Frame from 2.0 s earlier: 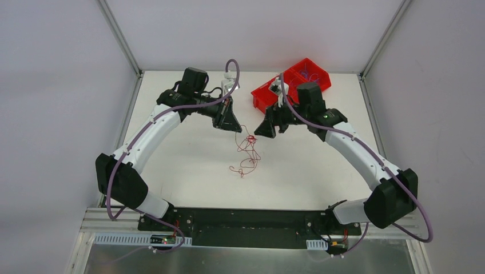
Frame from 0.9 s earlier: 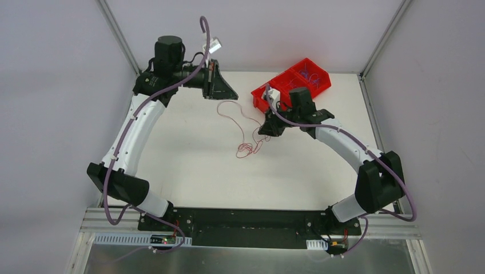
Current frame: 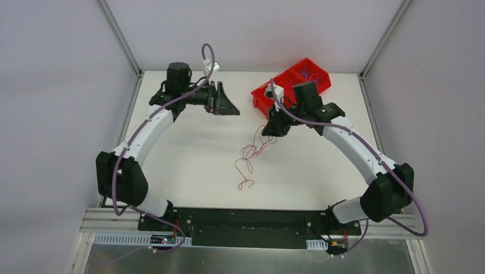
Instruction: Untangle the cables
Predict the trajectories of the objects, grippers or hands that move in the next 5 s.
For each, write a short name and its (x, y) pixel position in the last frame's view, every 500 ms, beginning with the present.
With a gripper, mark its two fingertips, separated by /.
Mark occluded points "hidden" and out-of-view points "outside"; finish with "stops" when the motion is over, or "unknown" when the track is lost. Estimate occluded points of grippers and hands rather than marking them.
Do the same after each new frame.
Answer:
long red cable: (248, 163) (245, 162) (245, 158) (245, 146) (241, 123) (237, 119) (235, 130) (238, 139) (237, 152) (237, 166) (239, 165)
short red cable: (258, 145) (257, 147) (251, 137) (248, 125) (259, 130) (267, 134) (274, 140) stops
robot's left gripper: (233, 108)/(240, 111) (252, 126)/(256, 128) (259, 117)/(259, 117) (252, 99)/(252, 99) (247, 78)/(247, 78) (238, 65)/(238, 65) (240, 90)/(240, 90) (237, 122)/(237, 122) (235, 149)/(235, 148) stops
robot's right gripper: (262, 133)/(263, 133) (255, 131)/(255, 130) (252, 126)/(258, 121) (252, 115)/(252, 115) (271, 124)/(271, 124) (277, 139)/(282, 135) (261, 141)/(270, 132) (252, 141)/(260, 131) (245, 154)/(251, 141) (238, 165)/(244, 152) (234, 168)/(242, 159)

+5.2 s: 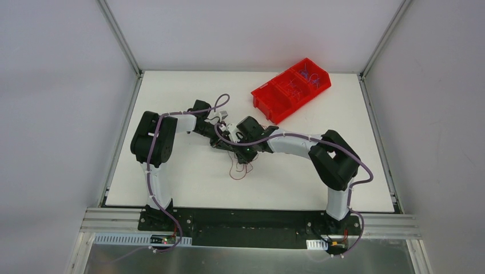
long red cable: (240, 164) (247, 144) (275, 104) hidden hidden hidden (277, 104) stops
short red cable: (275, 140) (275, 140) (275, 140) (275, 140) (275, 140) (275, 140) (275, 140) (275, 140) (275, 140) (276, 140) (264, 134)
robot's left gripper: (236, 149)/(236, 149) (231, 141)/(237, 135) (209, 112)/(220, 105) (207, 118)/(219, 109) (204, 118)/(216, 109) (203, 117)/(215, 108) (204, 118)/(216, 109) (210, 120)/(222, 112) (237, 130)/(248, 125) (257, 133)/(262, 132) (238, 128)/(238, 128)
robot's right gripper: (240, 162)/(241, 161) (249, 138)/(249, 138) (275, 100)/(275, 100) (282, 97)/(282, 97) (268, 104)/(268, 104) (274, 110)/(274, 110) (271, 103)/(279, 99) (273, 129)/(287, 119) (276, 147)/(289, 138) (282, 146)/(286, 144) (296, 148)/(296, 148)

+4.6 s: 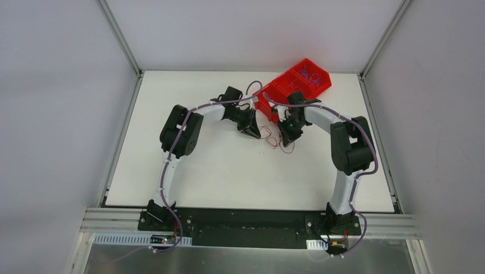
short red cable: (276, 140) (262, 133) (260, 136) (263, 137) (264, 137) (264, 136) (261, 137) (265, 129) (275, 107) (277, 103) (278, 104)
robot's left gripper: (259, 136)/(261, 135) (236, 128)/(236, 127) (248, 144)/(248, 144) (251, 146)/(251, 146) (250, 145)/(250, 145) (250, 143)/(251, 143) (251, 140)/(251, 140) (242, 141)/(246, 135) (225, 134)/(230, 127) (224, 135)/(230, 128) (222, 131)/(229, 124)
robot's right gripper: (285, 146)/(285, 145) (291, 148)/(296, 146) (265, 138)/(280, 139) (256, 135)/(271, 129) (253, 137)/(266, 129) (253, 139)/(265, 132) (257, 135)/(259, 134) (258, 140)/(258, 140) (269, 105)/(269, 105) (276, 95)/(276, 95) (278, 102)/(278, 102)

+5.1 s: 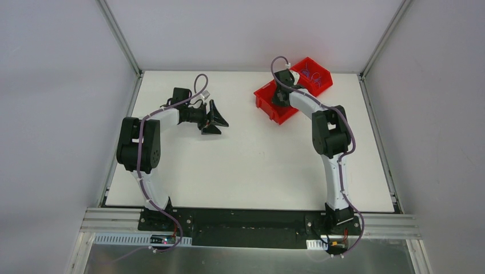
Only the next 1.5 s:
robot's left gripper: (222, 131)/(229, 124) (221, 132)/(228, 126) (210, 120)/(223, 117) (188, 110)/(207, 111)
robot's right gripper: (276, 103)/(278, 103) (274, 89)/(285, 93) (275, 82)/(295, 86) (307, 112)/(325, 119)

